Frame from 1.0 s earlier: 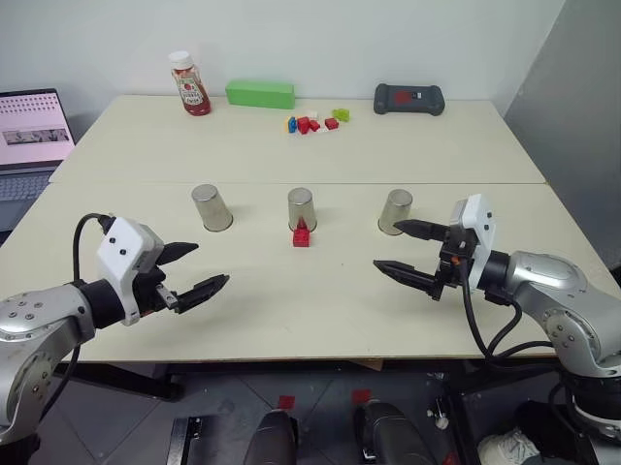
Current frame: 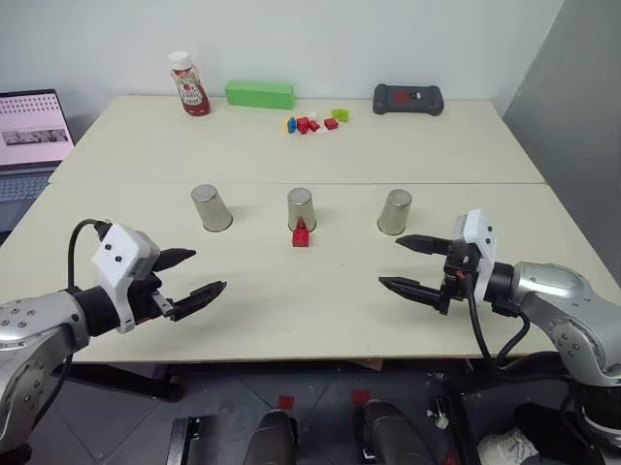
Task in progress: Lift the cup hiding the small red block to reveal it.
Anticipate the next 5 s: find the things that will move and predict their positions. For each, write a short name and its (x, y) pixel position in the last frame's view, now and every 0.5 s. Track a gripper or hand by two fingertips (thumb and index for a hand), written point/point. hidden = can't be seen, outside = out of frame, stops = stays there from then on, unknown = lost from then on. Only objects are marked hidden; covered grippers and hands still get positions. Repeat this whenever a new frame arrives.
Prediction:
small red block: (301, 237) (301, 237) (301, 237) (301, 237) hidden hidden hidden hidden hidden hidden (217, 217)
metal cup: (302, 209) (302, 209) (302, 209) (298, 216) (267, 221) (211, 208) (211, 208) (211, 208) (205, 202) (191, 187) (170, 181)
metal cup: (212, 208) (212, 208) (212, 208) (212, 208) (245, 209) (300, 209) stops
left gripper: (196, 252)/(227, 283) (187, 250)/(218, 282) (177, 252)/(210, 282) (168, 252)/(203, 281) (169, 245)/(205, 273) (172, 237)/(208, 265) (167, 221)/(204, 240) (183, 208)/(215, 222) (189, 194)/(220, 206) (178, 176)/(208, 185) (158, 169)/(189, 173)
right gripper: (396, 240)/(378, 278) (396, 238)/(378, 276) (397, 237)/(378, 274) (392, 233)/(374, 271) (391, 233)/(372, 271) (390, 233)/(371, 272) (363, 234)/(346, 275) (350, 232)/(333, 276) (346, 234)/(329, 279) stops
hand on the left: outside outside (375, 175)/(343, 167) (323, 214)/(291, 207) (283, 230)/(255, 216) (226, 216)/(205, 191) (383, 135)/(367, 118) outside outside outside outside
hand on the right: outside outside outside (361, 82)/(345, 56) (255, 149)/(235, 149) (305, 197)/(283, 219) (524, 87)/(511, 60) outside outside outside outside

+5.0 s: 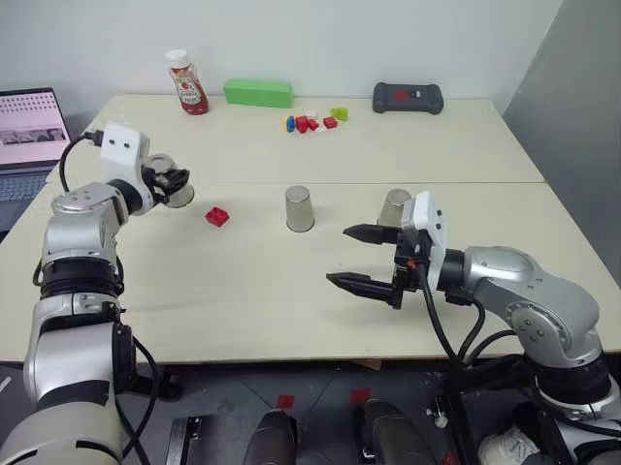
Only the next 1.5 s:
metal cup: (170, 181) (159, 215) (155, 216) (151, 218)
left gripper: (158, 169)/(189, 173) (148, 201)/(176, 205) (130, 178)/(169, 179) (123, 188)/(159, 216)
right gripper: (343, 232)/(326, 276) (342, 230)/(324, 271) (344, 231)/(328, 273) (371, 225)/(353, 264)

